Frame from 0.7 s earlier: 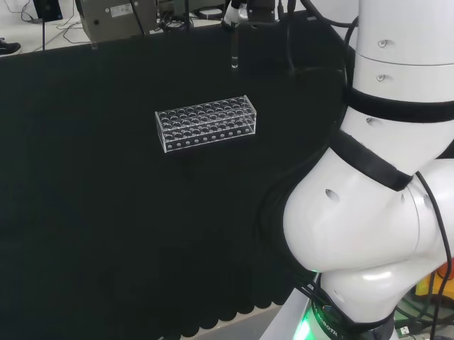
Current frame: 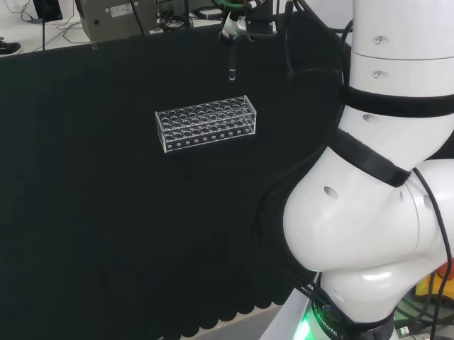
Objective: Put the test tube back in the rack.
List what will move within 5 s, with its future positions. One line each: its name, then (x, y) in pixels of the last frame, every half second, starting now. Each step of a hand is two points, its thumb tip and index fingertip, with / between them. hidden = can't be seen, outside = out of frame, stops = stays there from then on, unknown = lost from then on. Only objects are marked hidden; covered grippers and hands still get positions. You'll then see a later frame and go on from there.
clear glass test tube: (233, 57) (231, 62) (231, 67) (233, 74) (234, 75) (234, 77) (234, 79) (233, 81) (233, 83) (234, 91) (234, 98)
robot hand: (238, 37)/(228, 40) (236, 42)/(227, 45) (236, 47)/(226, 50) (238, 54)/(228, 57) (239, 56)/(230, 58) (239, 57)/(230, 60) (239, 59)/(229, 62) (238, 61)/(229, 63) (238, 63)/(230, 65) (238, 71)/(230, 73) (238, 79)/(230, 82)

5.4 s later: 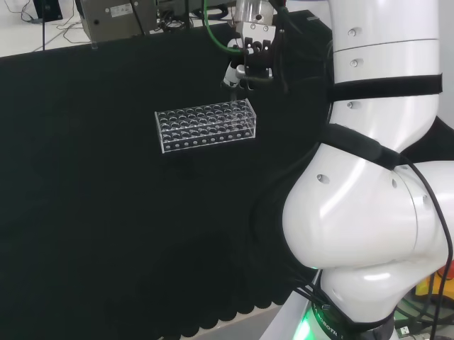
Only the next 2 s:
robot hand: (238, 84)/(229, 87) (237, 92)/(228, 94) (240, 93)/(228, 99) (240, 83)/(224, 89) (239, 75)/(221, 81)

